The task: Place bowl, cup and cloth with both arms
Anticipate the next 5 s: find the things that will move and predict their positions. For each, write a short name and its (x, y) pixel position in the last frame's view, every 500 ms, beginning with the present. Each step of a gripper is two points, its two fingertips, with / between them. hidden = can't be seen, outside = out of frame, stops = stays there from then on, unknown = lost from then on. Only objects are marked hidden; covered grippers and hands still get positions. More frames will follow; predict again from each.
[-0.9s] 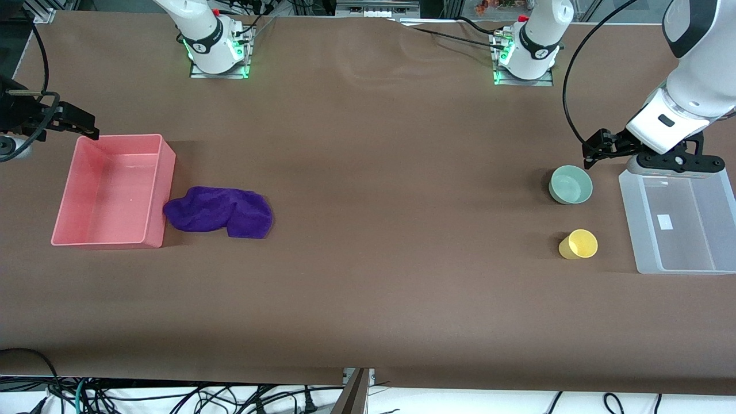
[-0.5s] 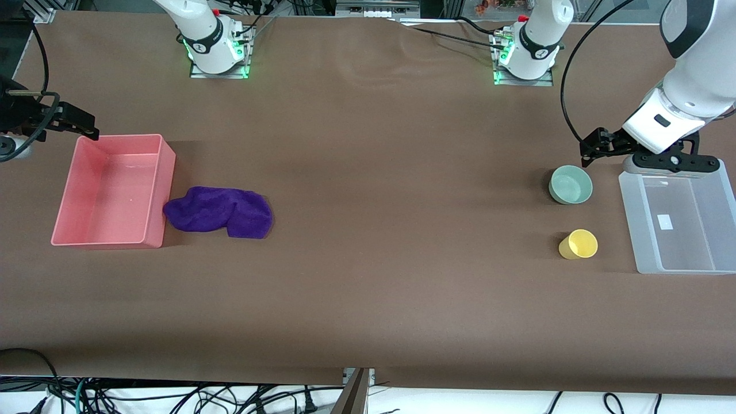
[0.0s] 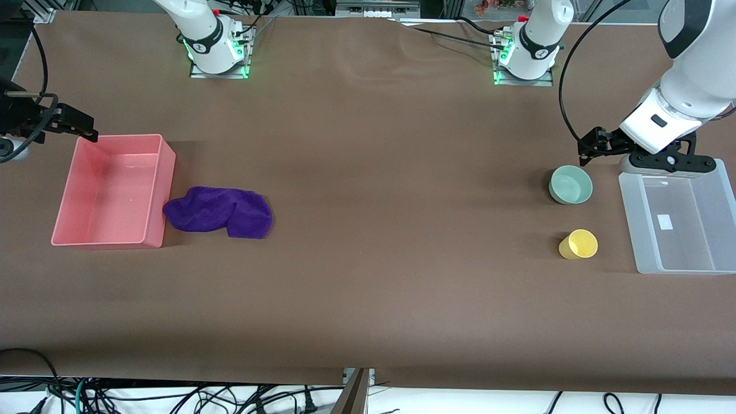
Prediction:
purple cloth: (220, 212) (220, 212) (220, 212) (220, 212) (220, 212) (219, 211) (203, 202) (187, 192) (100, 177) (114, 181) (135, 185)
pale green bowl: (570, 184) (570, 184) (570, 184) (570, 184) (570, 184) (573, 181) (632, 175) (691, 168) (680, 200) (673, 211) (668, 215)
robot's left gripper: (583, 162)/(626, 166) (580, 150)/(622, 154) (579, 161)/(616, 169) (572, 173)/(599, 191) (576, 183)/(595, 201) (582, 194)/(584, 197) (617, 191)/(617, 192) (706, 187)/(707, 188) (705, 215)/(706, 216) (682, 224)/(688, 228) (681, 210)/(709, 230)
robot's right gripper: (45, 139)/(94, 137) (51, 143)/(99, 141) (136, 183)/(177, 179) (198, 200)/(231, 197) (214, 199)/(244, 196) (226, 201)/(242, 200) (224, 202)/(225, 202) (157, 174)/(158, 174) (66, 157)/(67, 157) (95, 165)/(95, 165) (81, 172)/(102, 166)

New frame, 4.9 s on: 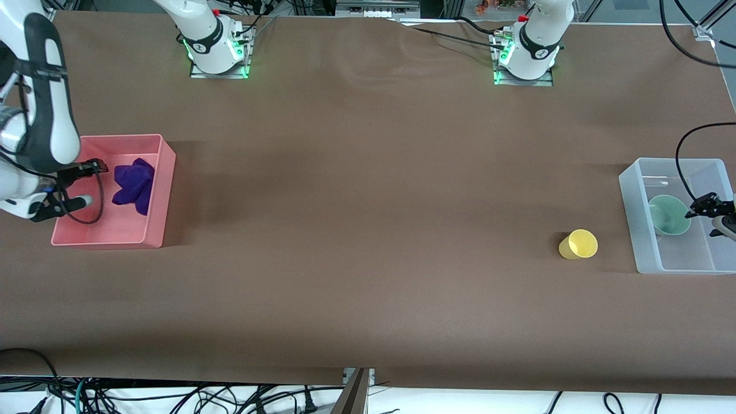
yellow cup: (578, 244) (578, 244) (588, 238) (598, 231) (615, 225) (659, 217) (678, 214) stops
robot's left gripper: (688, 215)/(711, 231) (619, 219)/(651, 232) (583, 247)/(608, 252) (588, 248)/(590, 248) (634, 223)/(635, 224) (709, 214)/(710, 215) (682, 219)/(685, 220) (681, 209)/(706, 222) (634, 184)/(673, 197) (604, 167)/(649, 177) (598, 172)/(641, 176)
robot's right gripper: (90, 173)/(105, 168) (72, 151)/(112, 144) (46, 137)/(95, 132) (35, 132)/(85, 128) (39, 136)/(88, 132) (39, 137)/(88, 133) stops

